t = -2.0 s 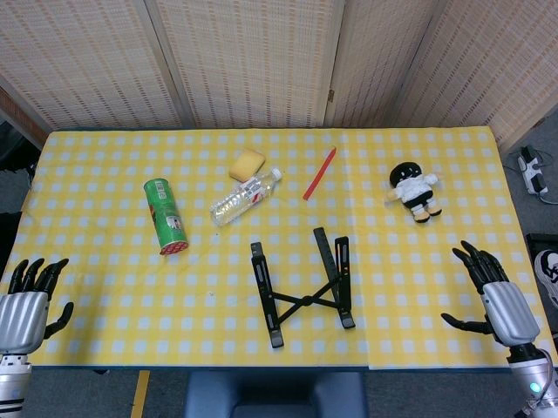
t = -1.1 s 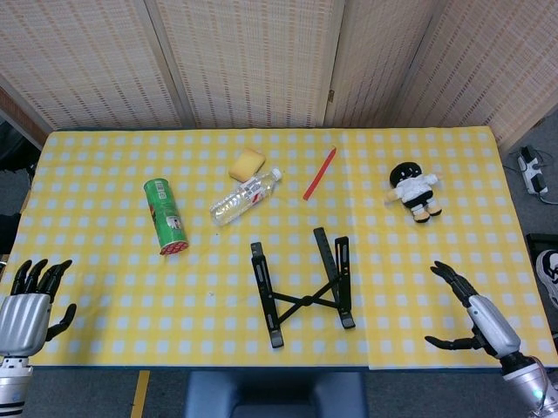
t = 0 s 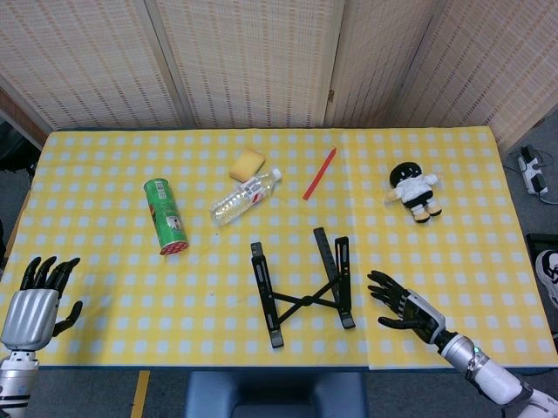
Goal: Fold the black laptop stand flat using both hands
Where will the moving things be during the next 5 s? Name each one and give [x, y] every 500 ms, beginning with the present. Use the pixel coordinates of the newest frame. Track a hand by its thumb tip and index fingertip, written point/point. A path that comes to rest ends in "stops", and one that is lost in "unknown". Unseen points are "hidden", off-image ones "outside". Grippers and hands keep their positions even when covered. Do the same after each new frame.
black laptop stand: [304, 286] [296, 287] [262, 293] [258, 296] [258, 296] [255, 295] [256, 303] stops
right robot hand: [378, 320]/[371, 272] [358, 320]/[347, 277] [325, 337]/[310, 292] [343, 361]/[323, 303] [336, 326]/[323, 269] [312, 324]/[290, 266] [314, 376]/[268, 317] [316, 369]/[271, 312] [314, 360]/[279, 311] [316, 355]/[284, 310] [319, 363]/[284, 313]

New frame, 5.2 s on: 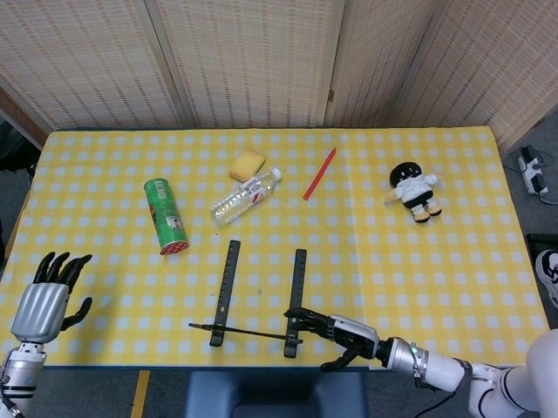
left robot hand: [91, 299]/[92, 256] [129, 309]/[137, 268] [176, 327]/[190, 300] [204, 335]/[218, 309] [212, 327]/[221, 324] [212, 327]/[221, 324] [210, 320]/[217, 310] stops
right robot hand: [321, 367]/[284, 313] [337, 358]/[301, 280] [343, 346]/[310, 273] [344, 345]/[313, 274] [343, 347]/[312, 279] [328, 363]/[295, 301] [323, 380]/[287, 318] [322, 379]/[284, 317] [321, 379]/[283, 317] [317, 378]/[280, 317] [316, 375]/[279, 315]

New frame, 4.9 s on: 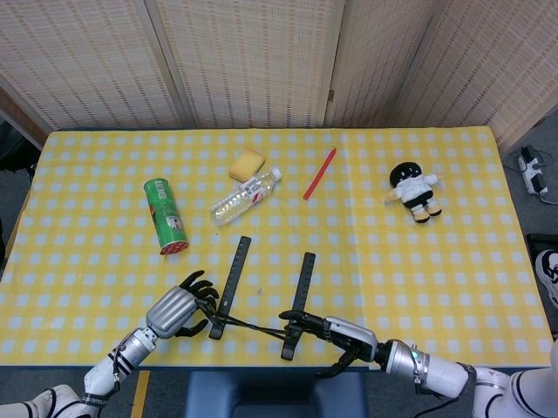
left robot hand: [208, 320]/[215, 311] [208, 321]/[214, 315] [209, 323]/[214, 318] [211, 325]/[217, 321] [211, 328]/[216, 324] [205, 326]/[217, 310] [184, 317]/[199, 290] [156, 306]/[167, 273] [140, 300]/[148, 264] stops
right robot hand: [316, 375]/[279, 315] [316, 371]/[280, 314] [315, 368]/[280, 312] [315, 366]/[281, 310] [315, 364]/[283, 307] [316, 363]/[285, 305] [318, 367]/[290, 303] [323, 372]/[298, 301] [319, 367]/[298, 293] [303, 349]/[290, 276] [317, 323]/[316, 252]

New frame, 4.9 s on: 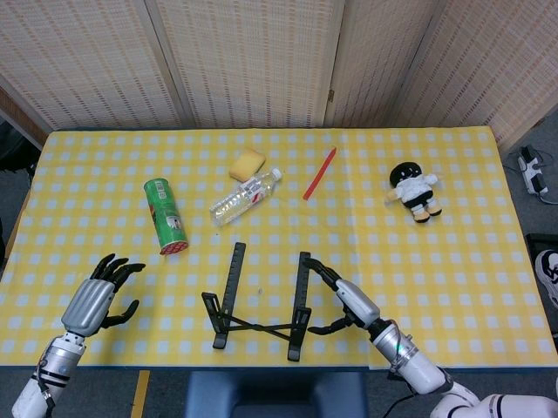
left robot hand: [138, 301]/[146, 265] [142, 296]/[153, 263] [169, 284]/[190, 249] [198, 269]/[231, 239] [225, 264]/[255, 239] [232, 265]/[262, 240] [233, 265]/[264, 240] [234, 267]/[265, 242] [234, 268]/[266, 242] [233, 269]/[266, 242] [238, 274]/[270, 246]
right robot hand: [309, 329]/[303, 259] [352, 300]/[366, 224] [338, 327]/[329, 272] [323, 333]/[307, 304] [314, 324]/[298, 297] [316, 319]/[301, 295] [319, 318]/[305, 296] [317, 319]/[300, 297] [309, 318]/[289, 296] [301, 316]/[281, 293] [291, 317]/[270, 293]

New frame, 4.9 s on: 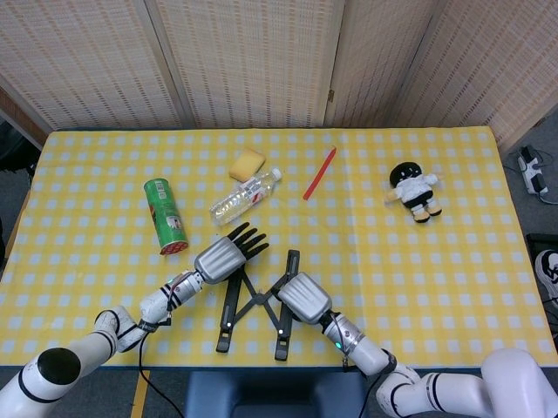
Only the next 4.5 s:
left robot hand: [236, 273]/[269, 245] [243, 279]/[276, 249] [241, 278]/[274, 246] [220, 272]/[252, 233] [206, 268]/[233, 225] [202, 268]/[229, 225] [202, 268]/[229, 226] [203, 269]/[229, 226] [193, 264]/[215, 218] [151, 261]/[159, 208]
right robot hand: [294, 317]/[273, 293] [281, 319]/[259, 295] [278, 324]/[251, 299] [280, 336]/[234, 308] [269, 335]/[226, 316] [270, 335]/[228, 317] [269, 332]/[229, 315] [269, 331]/[234, 316] [281, 320]/[235, 292] [356, 302]/[329, 251]

